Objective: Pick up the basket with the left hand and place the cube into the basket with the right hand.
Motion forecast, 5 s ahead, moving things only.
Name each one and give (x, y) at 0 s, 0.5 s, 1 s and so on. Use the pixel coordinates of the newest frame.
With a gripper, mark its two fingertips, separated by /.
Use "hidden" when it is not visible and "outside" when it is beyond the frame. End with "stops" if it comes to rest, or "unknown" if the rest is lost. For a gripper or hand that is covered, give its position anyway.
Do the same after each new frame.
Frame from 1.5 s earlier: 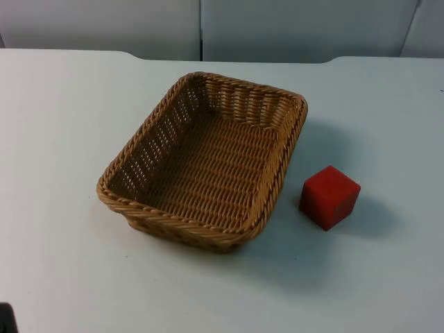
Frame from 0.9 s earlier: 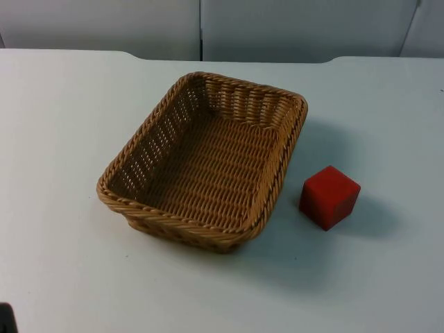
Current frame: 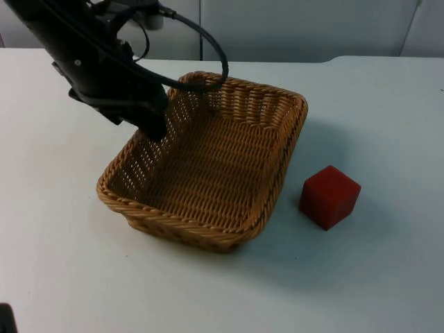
brown wicker basket: (205, 162) (194, 149) (183, 135) (175, 124) (178, 125) (181, 126) (191, 116) (204, 104) (204, 99) stops
left gripper: (159, 139)/(144, 137) (144, 132)/(130, 130) (129, 124)/(115, 123) (117, 119)/(104, 117) (121, 119)/(107, 118) (124, 120)/(110, 119) (133, 113)/(119, 113) (144, 105)/(130, 106) (145, 102)/(131, 102) stops

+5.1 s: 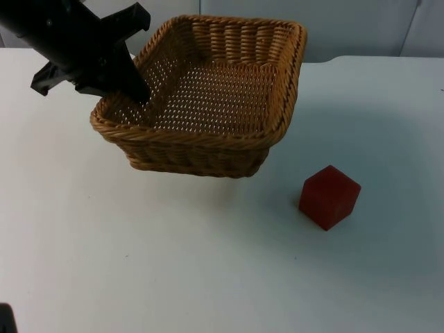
brown wicker basket: (204, 98) (204, 98) (204, 98) (204, 98) (200, 91) (196, 83) (192, 77) (189, 76) (187, 74) (185, 71) (183, 65)
left gripper: (145, 101)/(130, 102) (145, 101)/(130, 102) (145, 101)/(130, 102) (145, 101)/(130, 102) (142, 96)/(127, 96) (138, 90)/(124, 91) (135, 85)/(120, 86) (133, 83)/(118, 84) (131, 82)/(116, 82) (129, 79)/(114, 80) (127, 76)/(113, 77)
right gripper: outside outside outside outside outside outside (313, 177)/(358, 141) (314, 190)/(354, 159) (316, 204)/(349, 176) outside outside

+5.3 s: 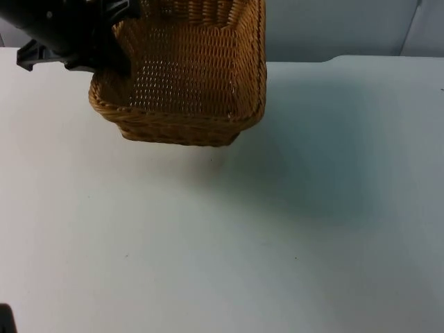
brown wicker basket: (182, 62) (188, 71) (197, 84) (204, 98) (216, 106) (228, 147) (229, 161) stops
red cube: hidden (239, 0) (233, 17) (212, 50) (213, 65) (227, 105) (226, 119) stops
left gripper: (126, 74)/(112, 76) (132, 80)/(117, 81) (139, 90)/(125, 91) (145, 100)/(130, 101) (155, 104)/(140, 106) (170, 142)/(156, 143) (188, 152)/(150, 160) outside outside outside outside

